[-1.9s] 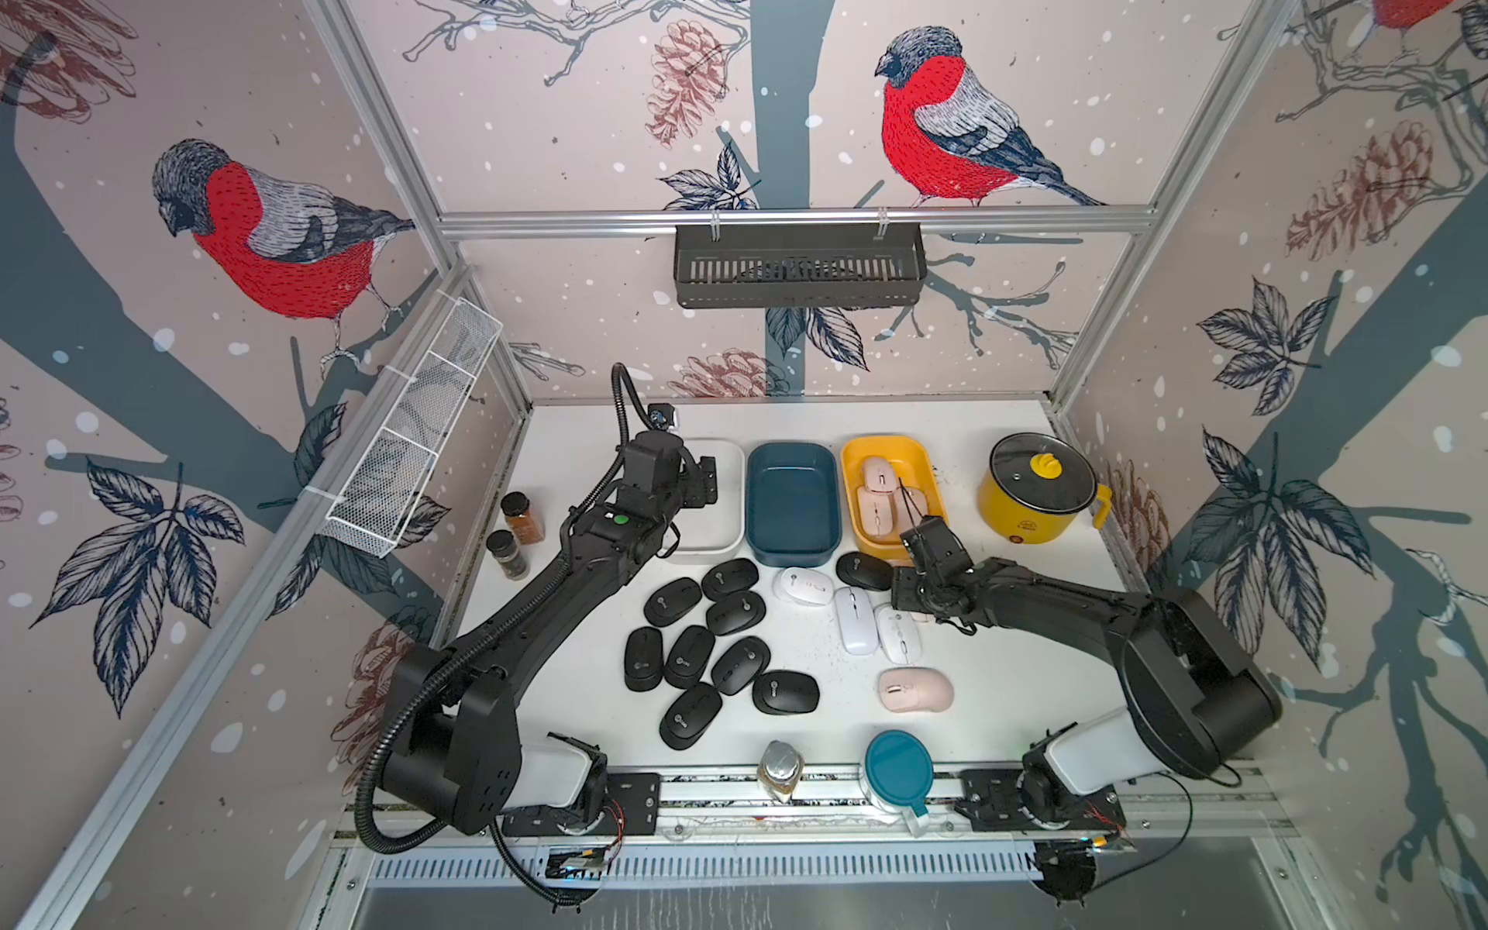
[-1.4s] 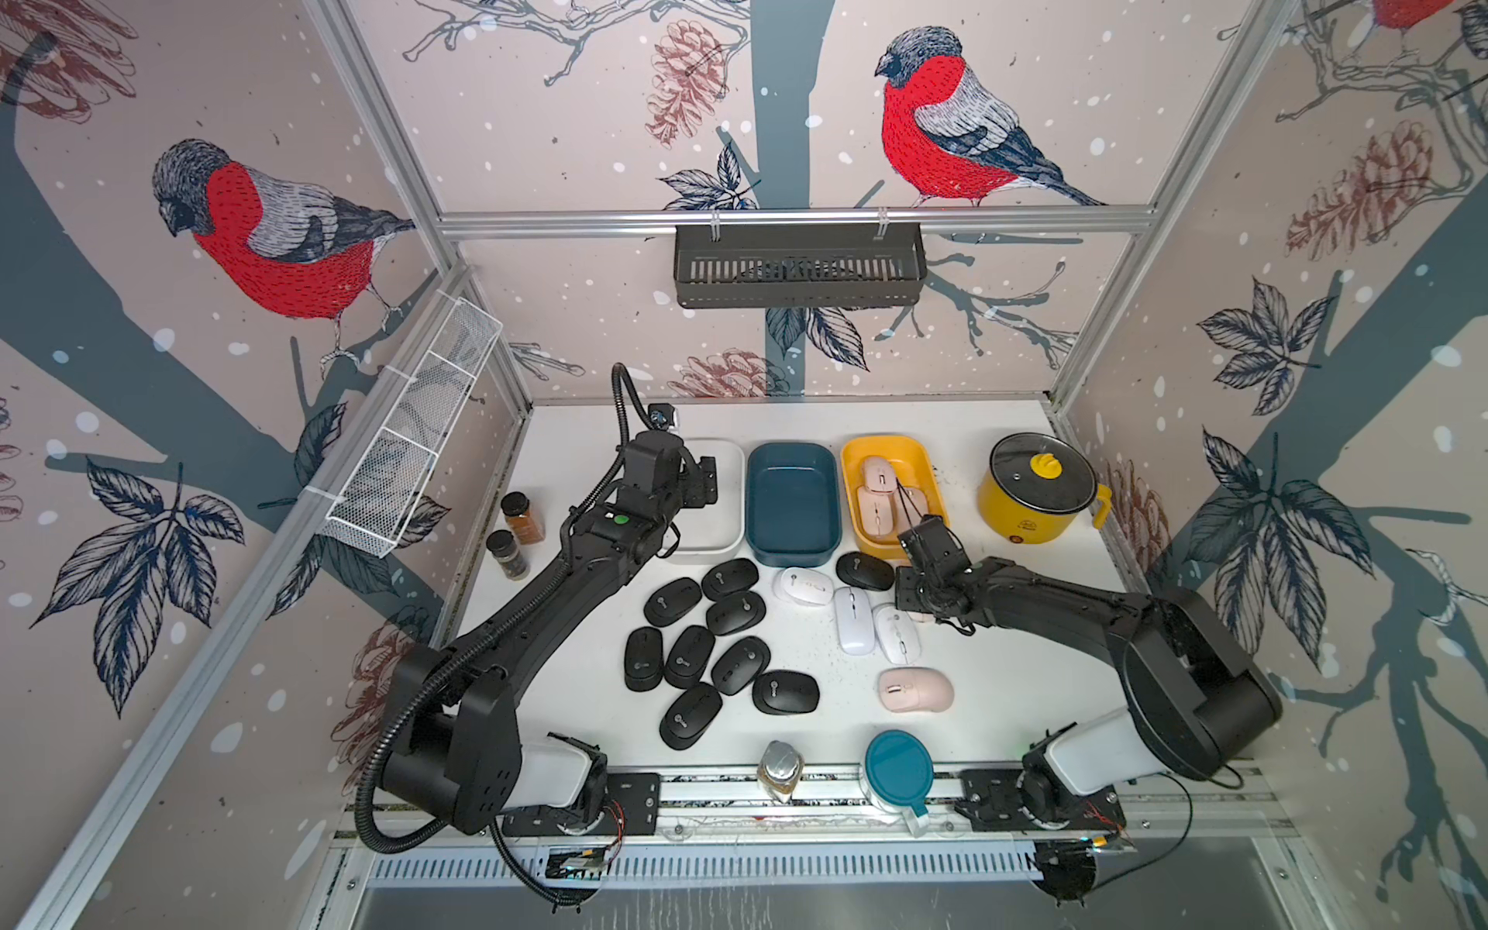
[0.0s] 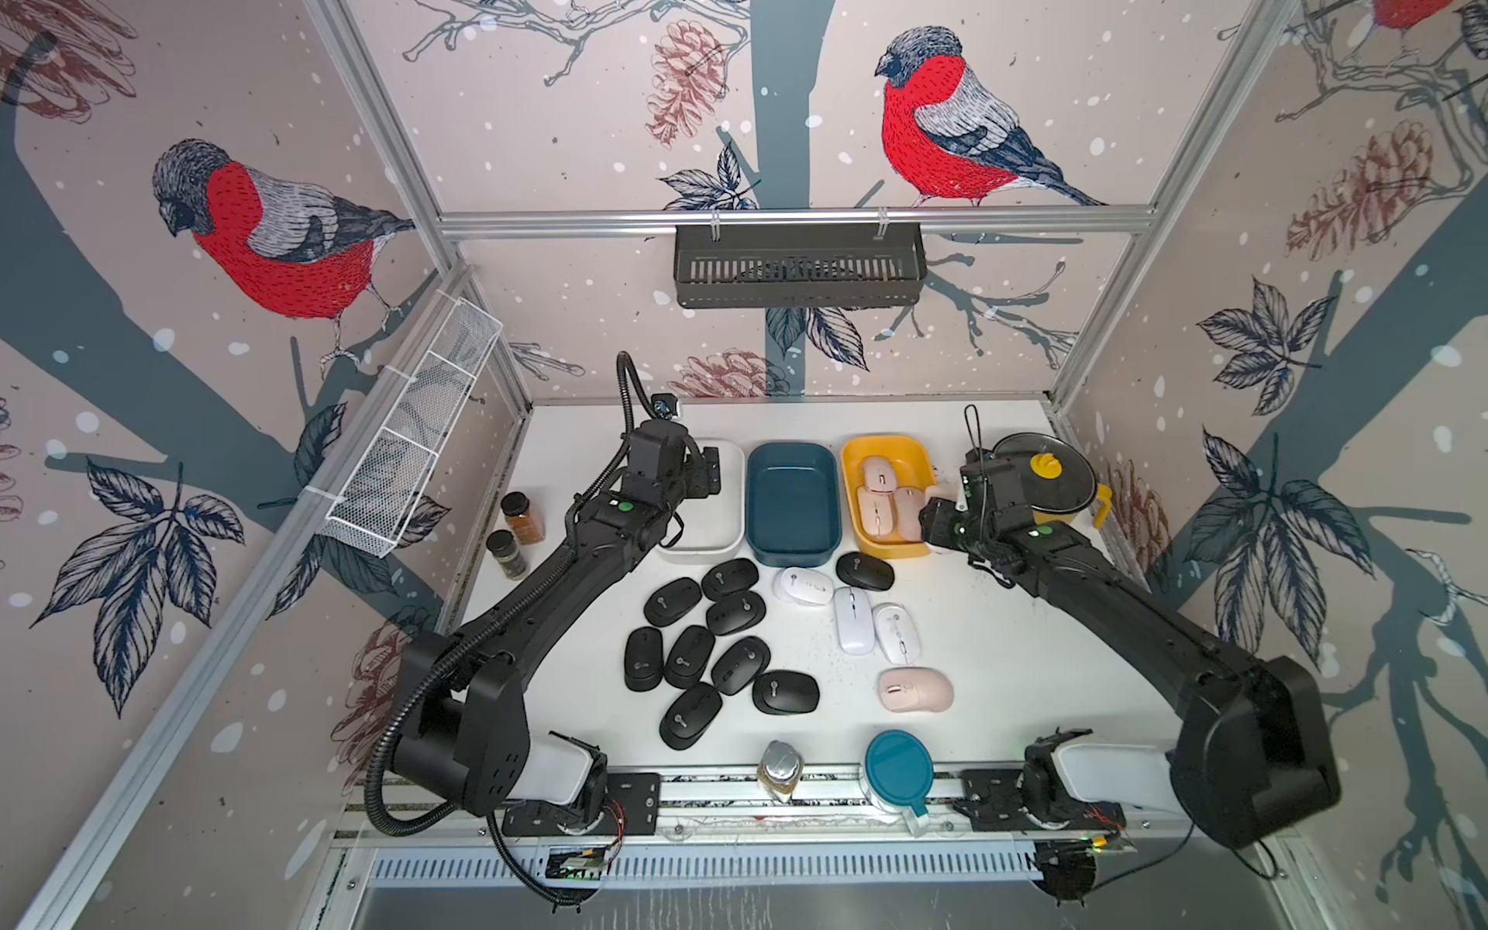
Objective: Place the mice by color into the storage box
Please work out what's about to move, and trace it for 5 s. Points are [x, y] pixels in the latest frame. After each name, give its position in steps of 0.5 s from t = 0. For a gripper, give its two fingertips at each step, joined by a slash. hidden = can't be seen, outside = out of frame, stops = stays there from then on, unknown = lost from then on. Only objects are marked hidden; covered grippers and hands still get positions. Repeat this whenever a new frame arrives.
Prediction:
pink mouse: [942, 507] [930, 487] [915, 476] [909, 475] [905, 476] hidden hidden [904, 477] stops
robot's left gripper: [661, 453]/[712, 453] [660, 458]/[711, 457] [660, 458]/[711, 458] [660, 461]/[711, 460] [661, 461]/[711, 461] [660, 457]/[711, 456] [686, 472]/[737, 473] [696, 529]/[745, 527] [700, 560]/[747, 557] stops
robot's right gripper: [922, 515]/[954, 522] [915, 479]/[946, 485] [899, 466]/[928, 470] [894, 466]/[922, 470] [892, 469]/[926, 473] [886, 445]/[923, 449] [872, 506]/[912, 505] [873, 546]/[913, 544] [869, 596]/[909, 597] [869, 621]/[910, 620] [868, 624]/[908, 622]

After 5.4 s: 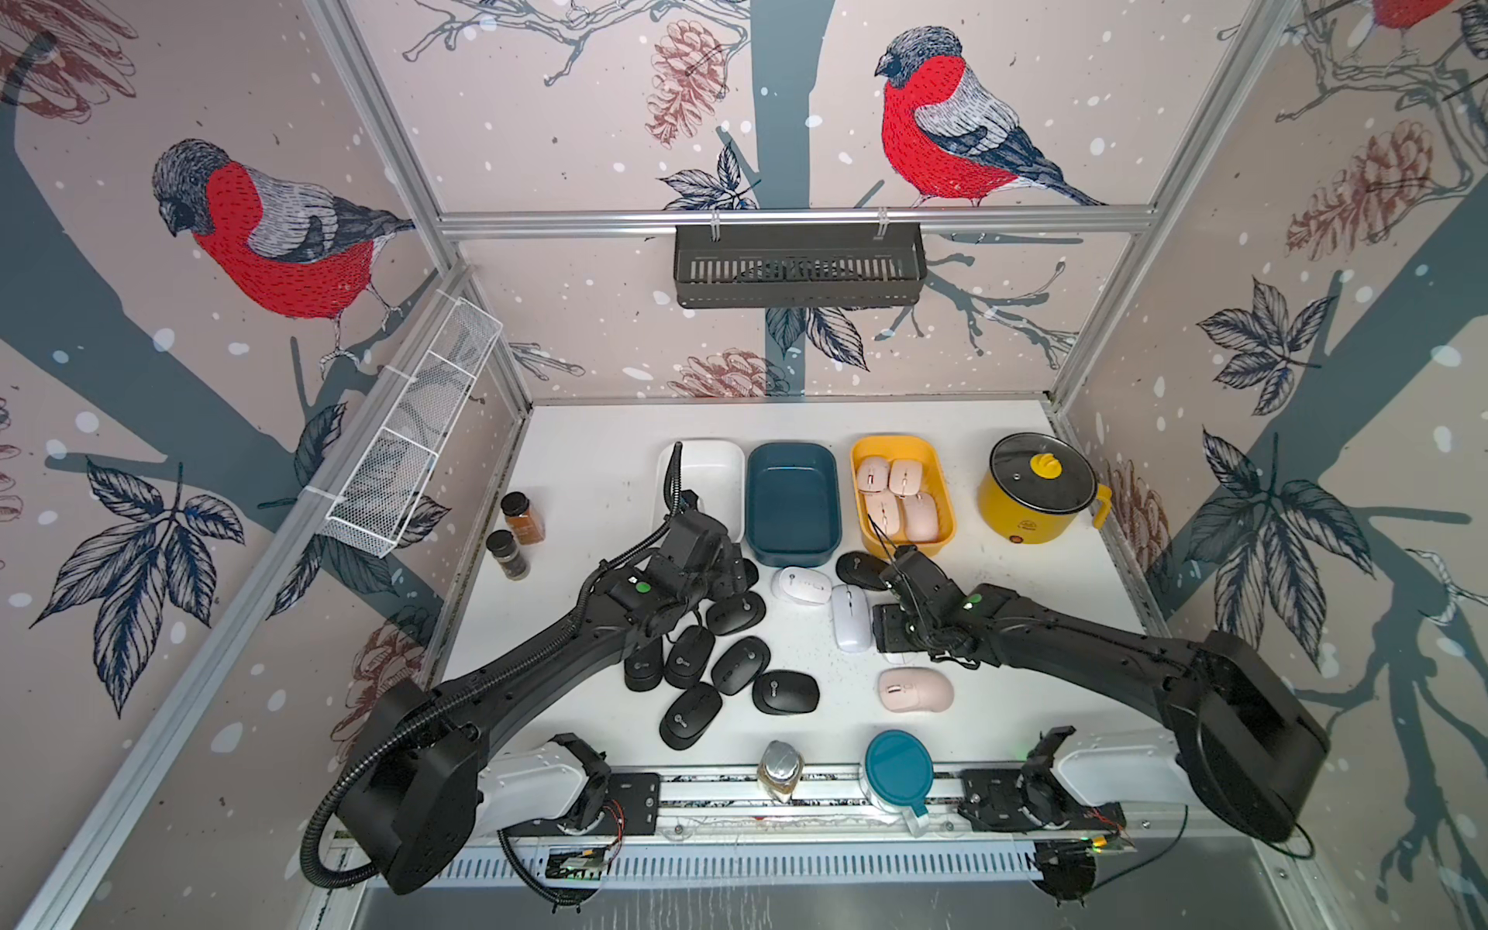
white mouse: [897, 632] [897, 632] [897, 625] [890, 596] [866, 554] [836, 524] [817, 510] [816, 509] [814, 511] stops
robot's left gripper: [692, 562]/[740, 557] [692, 565]/[739, 558] [692, 565]/[740, 559] [693, 546]/[742, 540] [685, 511]/[737, 506] [662, 496]/[713, 487] stops
robot's right gripper: [875, 629]/[916, 626] [878, 634]/[917, 630] [878, 624]/[912, 621] [872, 588]/[907, 588] [844, 541]/[878, 540] [811, 512]/[844, 510] [796, 502]/[827, 501] [795, 504]/[825, 503] stops

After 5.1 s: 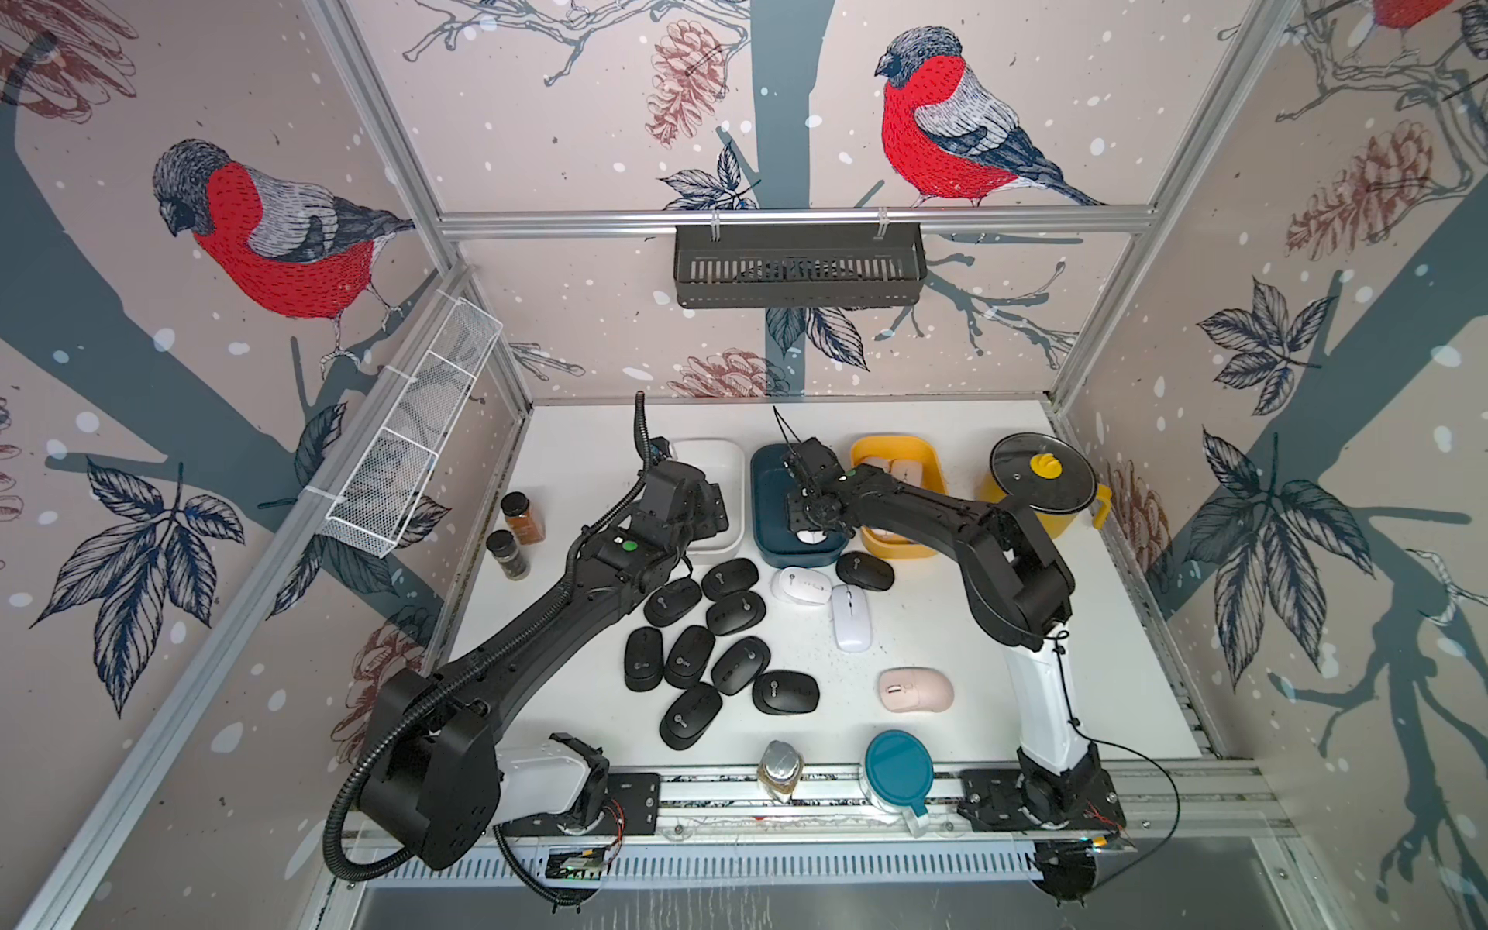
flat white mouse: [851, 616] [851, 616] [851, 616] [851, 616] hidden hidden hidden hidden hidden [858, 581] [854, 546]
robot's left gripper: [664, 504]/[715, 494] [664, 504]/[715, 494] [664, 502]/[714, 491] [655, 502]/[707, 492] [651, 509]/[703, 500] [651, 514]/[702, 504] [651, 518]/[702, 507] [653, 521]/[704, 509] [651, 517]/[702, 506] [648, 508]/[701, 500] [650, 477]/[705, 477]
robot's right gripper: [791, 516]/[822, 514] [790, 513]/[826, 511] [792, 483]/[830, 481] [827, 561]/[870, 559] [833, 617]/[876, 617] [827, 622]/[869, 621] [827, 622]/[865, 620] [832, 612]/[864, 611] [836, 601]/[869, 601] [841, 577]/[873, 579] [842, 538]/[874, 542]

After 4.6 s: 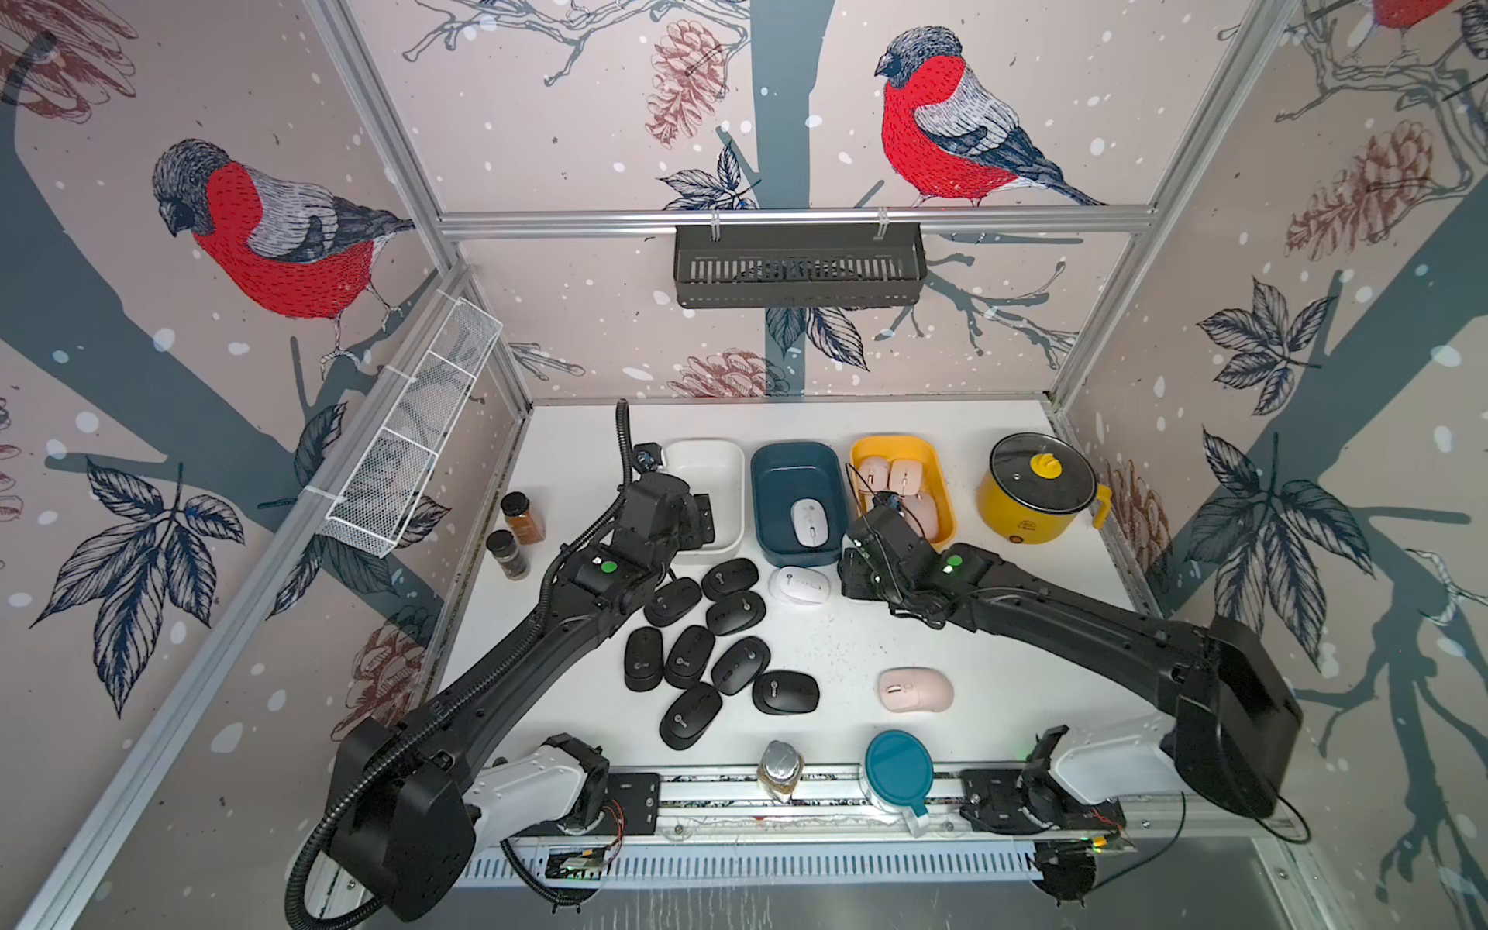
flat white mouse: [860, 574] [850, 539] [825, 514] [807, 505] [798, 505] [790, 507] [784, 510] stops
robot's left gripper: [649, 505]/[702, 499] [649, 472]/[704, 472] [644, 466]/[698, 465] stops
robot's right gripper: [842, 568]/[875, 571] [836, 531]/[868, 534] [806, 504]/[836, 505] [789, 505]/[818, 504] [780, 508]/[809, 507] [770, 507]/[798, 506] [763, 506]/[791, 505] [763, 517]/[794, 515] [764, 484]/[798, 484] [825, 515]/[863, 516] [873, 610]/[917, 617]

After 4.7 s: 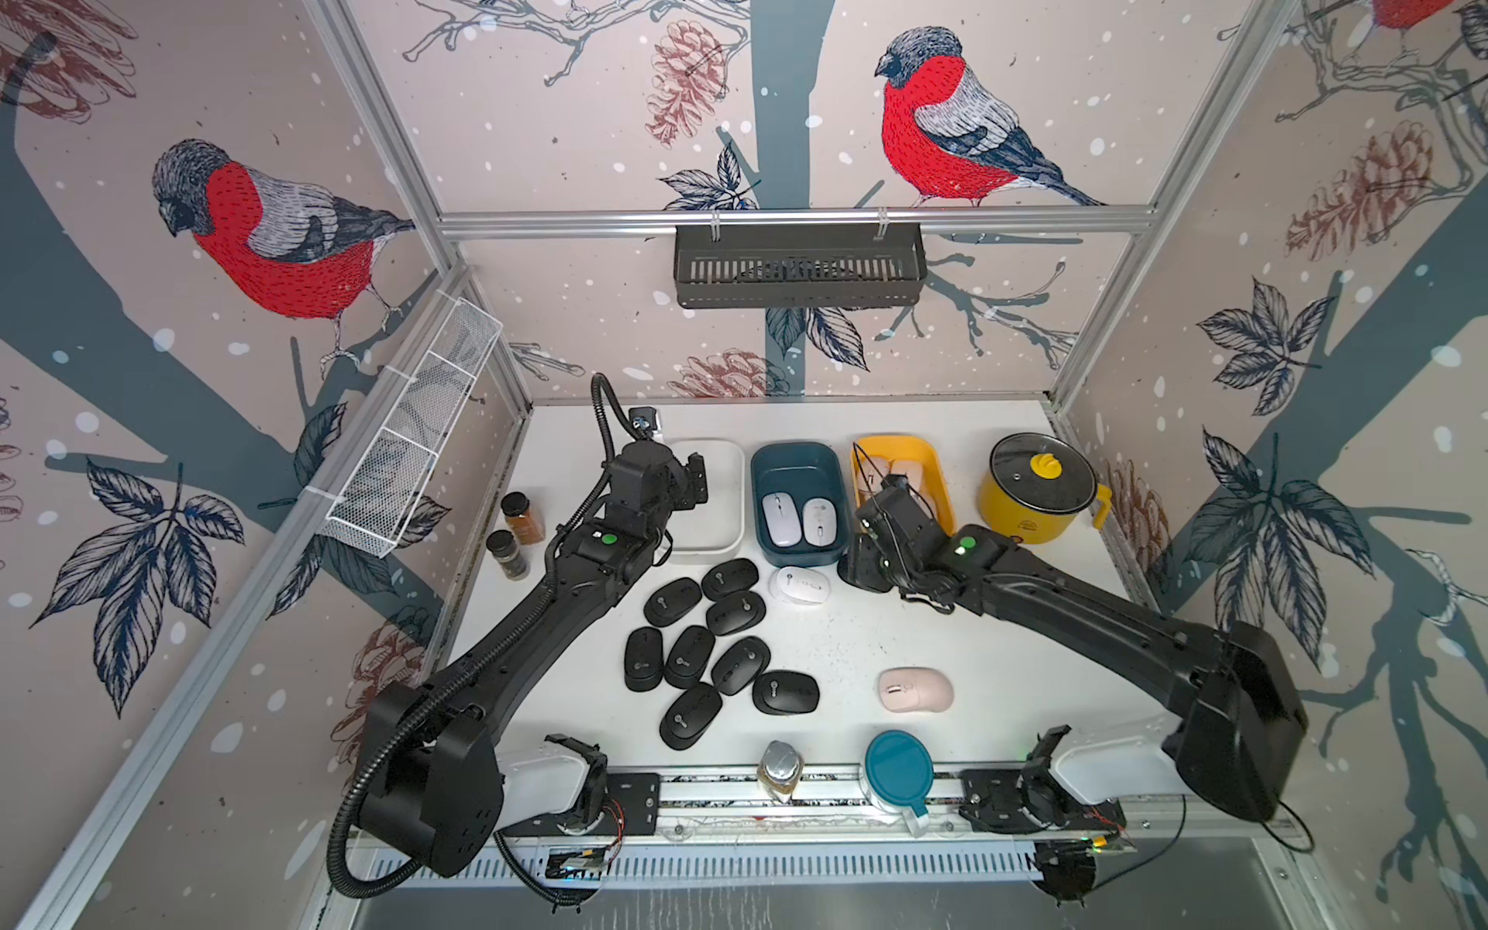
pink mouse: [914, 688] [914, 688] [914, 688] hidden hidden [904, 682] [884, 676] [867, 673] [869, 670] [881, 625] [897, 573]
robot's right gripper: [850, 554]/[890, 556] [874, 633]/[919, 644] [872, 670]/[919, 692] [890, 673]/[936, 705] [901, 666]/[945, 702] [894, 657]/[937, 693] [869, 640]/[915, 668] [847, 657]/[894, 672] [854, 643]/[889, 656] [862, 606]/[895, 619] [886, 549]/[918, 564]

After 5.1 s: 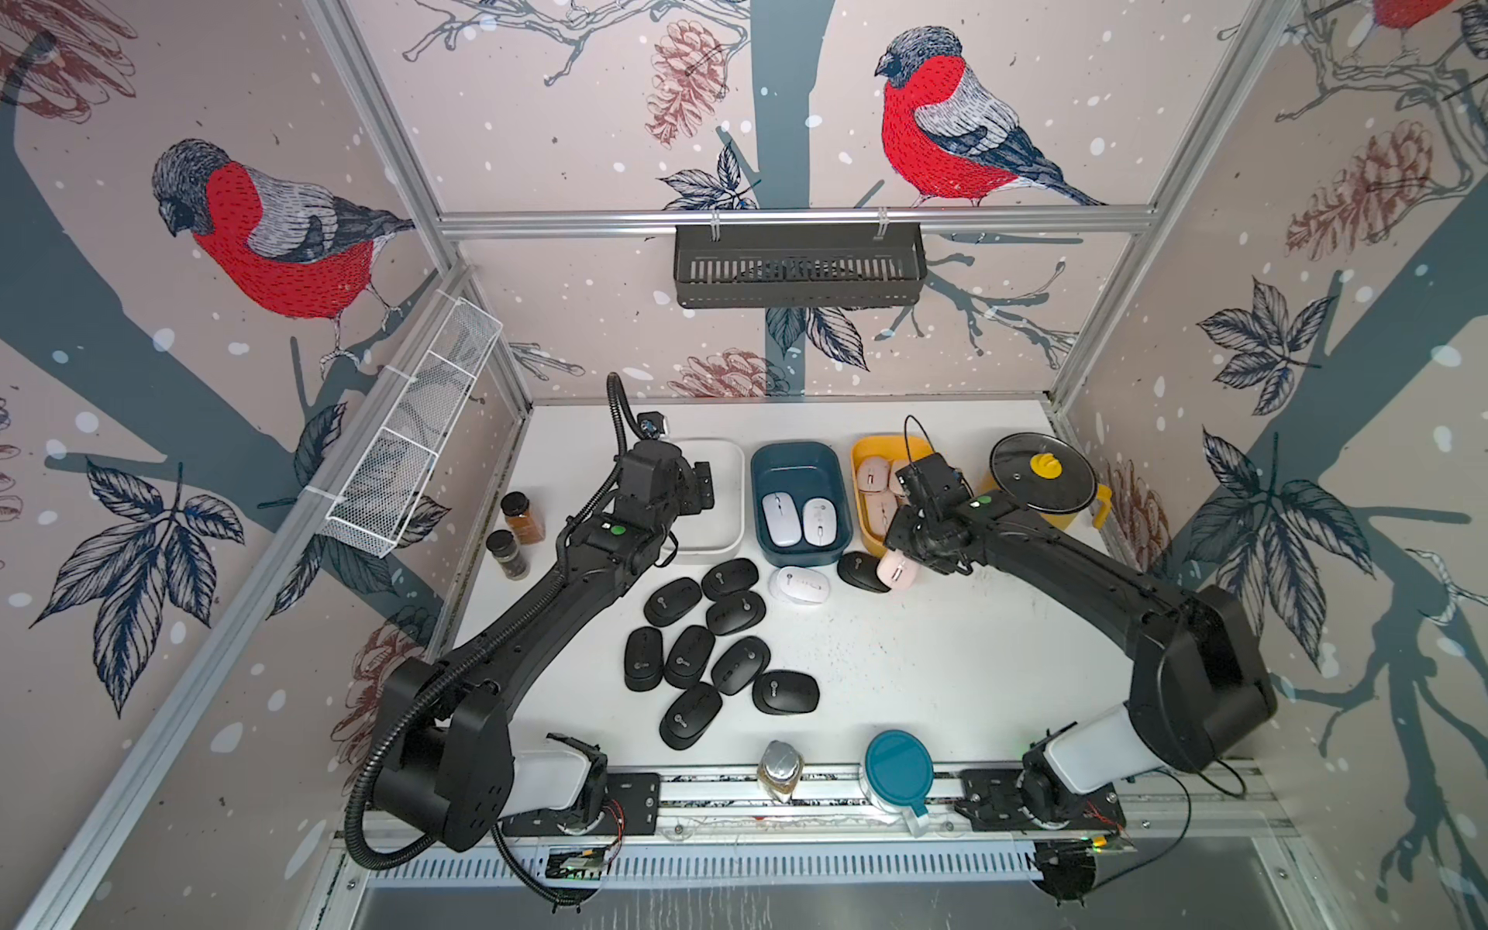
pink mouse: [902, 560] [905, 520] [903, 499] [892, 510] [890, 516] [893, 516] hidden hidden hidden hidden hidden
robot's left gripper: [649, 471]/[702, 466] [646, 471]/[699, 466] [646, 470]/[699, 465] [644, 469]/[698, 465] [644, 469]/[698, 465] [648, 467]/[701, 465] [689, 536]/[739, 542] [717, 618]/[764, 634] [722, 642]/[767, 660] stops
robot's right gripper: [891, 537]/[923, 552] [905, 494]/[935, 508] [892, 477]/[921, 489] [877, 491]/[907, 499] [871, 493]/[908, 501] [860, 469]/[902, 477] [853, 507]/[894, 513] [852, 519]/[891, 525] stops

